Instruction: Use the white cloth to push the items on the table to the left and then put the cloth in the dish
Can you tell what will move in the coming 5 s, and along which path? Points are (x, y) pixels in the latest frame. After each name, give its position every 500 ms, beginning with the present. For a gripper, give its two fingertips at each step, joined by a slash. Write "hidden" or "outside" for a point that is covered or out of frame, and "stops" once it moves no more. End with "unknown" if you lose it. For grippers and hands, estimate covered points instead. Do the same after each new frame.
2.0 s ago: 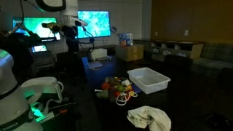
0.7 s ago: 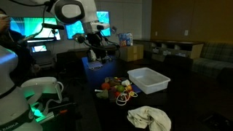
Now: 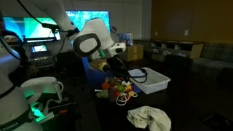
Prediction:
white cloth: (150, 118) (150, 118) (150, 119) (151, 120) (151, 120) (146, 117) (135, 108) (128, 102) (126, 101) (126, 102) (130, 112)
grey-green soft toy: (103, 94) (103, 94) (103, 94) (103, 94) (103, 94) (103, 94) (102, 94) (100, 94) (97, 93) (95, 93) (95, 93)
gripper: (128, 82)/(118, 78) (139, 105)/(127, 100) (147, 110)/(135, 105) (155, 117)/(143, 111) (154, 123)/(145, 117) (143, 120)/(141, 118) (131, 108)/(131, 108) (119, 99)/(118, 99) (115, 97)/(115, 96) (124, 104)/(124, 104) (130, 114)/(130, 114)

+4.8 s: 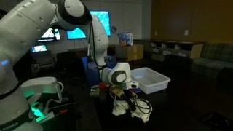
white cloth: (132, 108) (127, 116) (111, 114) (106, 104) (101, 94) (101, 88) (99, 83) (100, 81) (101, 81) (108, 87) (117, 94)
orange toy fruit: (103, 86) (103, 86) hidden hidden hidden hidden (107, 74) hidden hidden hidden hidden
white cord: (122, 97) (129, 101) (119, 102) hidden hidden hidden (104, 78) hidden hidden hidden hidden
gripper: (129, 110)/(129, 110) (124, 118)/(124, 118) (107, 115)/(107, 115) (98, 104)/(98, 104) (98, 95)/(98, 94) (99, 89)/(99, 89) (98, 83)/(98, 83) (96, 76)/(96, 76) (100, 79)/(100, 79) (107, 85)/(107, 85) (118, 90)/(118, 90)

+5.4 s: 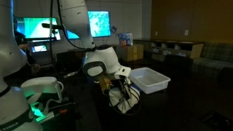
white cloth: (124, 99) (127, 99) (129, 97) (131, 96) (131, 93) (126, 87) (121, 82) (118, 79) (119, 79) (123, 82) (123, 89)
small white cup: (126, 81) hidden hidden hidden hidden hidden hidden (123, 72) (123, 72) hidden hidden
gripper: (125, 95)/(125, 95) (127, 104)/(127, 104) (130, 94)/(130, 94) (135, 94)/(135, 94) (132, 91)/(132, 91) (126, 85)/(126, 85) (120, 82)/(120, 82) (116, 78)/(116, 78) (119, 76)/(119, 76) (126, 82)/(126, 82) (128, 89)/(128, 89)

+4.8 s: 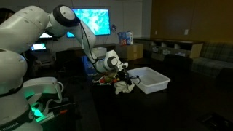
white cloth: (124, 87) (121, 92) (111, 92) (108, 88) (109, 85) (106, 80) (105, 78) (106, 77) (104, 75) (108, 70) (122, 63)
green toy fruit: (107, 79) (107, 79) hidden hidden hidden hidden hidden hidden hidden hidden (107, 75)
gripper: (129, 86)/(129, 86) (124, 91)/(124, 91) (111, 91)/(111, 91) (107, 87)/(107, 87) (109, 84)/(109, 84) (106, 79)/(106, 79) (105, 76)/(105, 76) (107, 75)/(107, 75) (105, 72)/(105, 72) (107, 67)/(107, 67) (125, 58)/(125, 58)

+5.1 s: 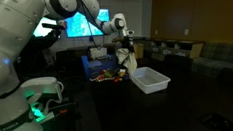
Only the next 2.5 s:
white cloth: (127, 61) (136, 61) (144, 67) (147, 76) (149, 80) (149, 80)
gripper: (129, 56)/(129, 56) (139, 57)/(139, 57) (147, 61)/(145, 61) (148, 57)/(142, 57) (137, 53)/(130, 52) (123, 54)/(117, 51)

